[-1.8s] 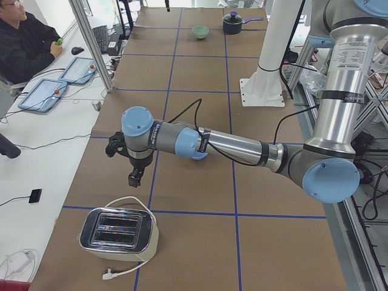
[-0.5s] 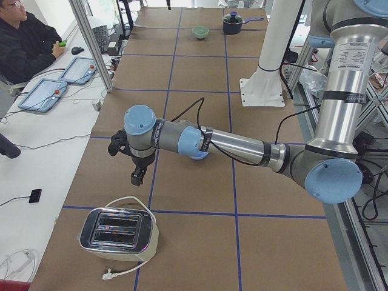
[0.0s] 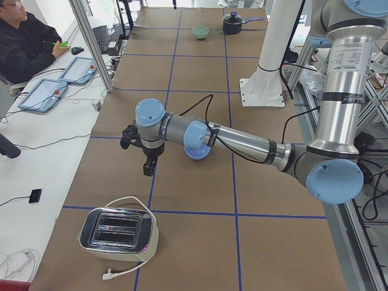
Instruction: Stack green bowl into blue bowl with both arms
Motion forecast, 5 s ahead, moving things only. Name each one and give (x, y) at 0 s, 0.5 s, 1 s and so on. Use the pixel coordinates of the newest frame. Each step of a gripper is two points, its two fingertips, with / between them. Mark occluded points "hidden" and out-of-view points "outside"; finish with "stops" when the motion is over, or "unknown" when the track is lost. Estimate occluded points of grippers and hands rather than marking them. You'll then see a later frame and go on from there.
left gripper: (147, 176)/(150, 172) (160, 174)/(163, 170) (173, 171)/(176, 168) (183, 169)/(186, 166) (186, 167)/(188, 164) (187, 166)/(189, 162) (187, 164)/(189, 161) (187, 164)/(189, 160) (188, 163)/(190, 160) stops
right gripper: (175, 9)/(175, 8) (177, 12)/(177, 11) (179, 15)/(179, 14) (181, 19)/(181, 17) (184, 22)/(184, 21) (187, 25)/(187, 23) (192, 27)/(192, 25) (194, 28)/(194, 26) (196, 30)/(196, 28) stops

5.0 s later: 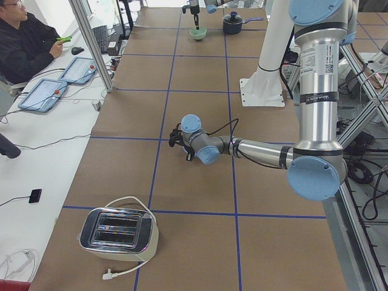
blue bowl: (196, 149) (195, 142) (193, 119) (190, 95) (190, 88) (191, 87) stops
green bowl: (198, 33) (197, 34) (192, 35) (187, 35) (184, 34) (182, 33) (181, 33) (180, 35) (180, 38) (183, 45) (188, 58)
left gripper: (189, 161)/(190, 159) (189, 155)/(190, 153) (188, 130)/(189, 129) (187, 104)/(189, 103) (188, 96)/(189, 95) (190, 95)/(191, 94) (192, 94)/(192, 93) (191, 95)/(192, 94) (191, 97)/(192, 95) (181, 108)/(184, 106) (165, 128)/(168, 125)
right gripper: (198, 30)/(198, 28) (197, 30)/(197, 29) (192, 31)/(192, 29) (187, 31)/(187, 30) (184, 30)/(184, 29) (182, 30)/(182, 29) (181, 29)/(181, 28) (180, 31)/(180, 30) (180, 34)/(180, 32) (183, 41)/(183, 40) (189, 53)/(189, 52)

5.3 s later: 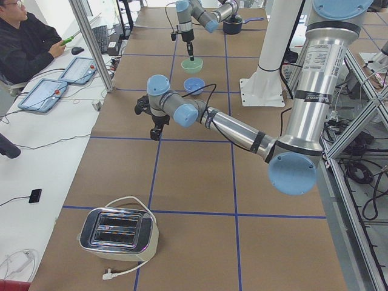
green bowl: (192, 65) (193, 71) (193, 77) (193, 81) stops
left gripper: (154, 140)/(158, 137) (152, 145)/(155, 142) (149, 151)/(153, 147) (147, 155)/(151, 151) (147, 155)/(151, 152) (147, 156)/(151, 152) (147, 157)/(151, 153) (147, 160)/(151, 156) (147, 162)/(150, 159) (145, 174)/(149, 170) (142, 193)/(146, 188)
right gripper: (192, 61)/(192, 59) (193, 66)/(193, 65) (193, 72)/(193, 71) (193, 76)/(193, 75) (192, 76)/(192, 75) (191, 77)/(191, 75) (188, 71)/(188, 69) (181, 51)/(181, 49) (174, 31)/(174, 29) (174, 17)/(174, 15) (178, 10)/(178, 8)

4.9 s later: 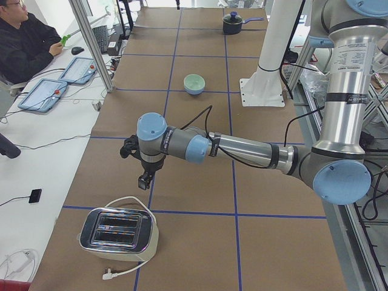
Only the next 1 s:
left gripper: (142, 189)/(146, 185) (141, 208)/(145, 204) (140, 216)/(144, 211)

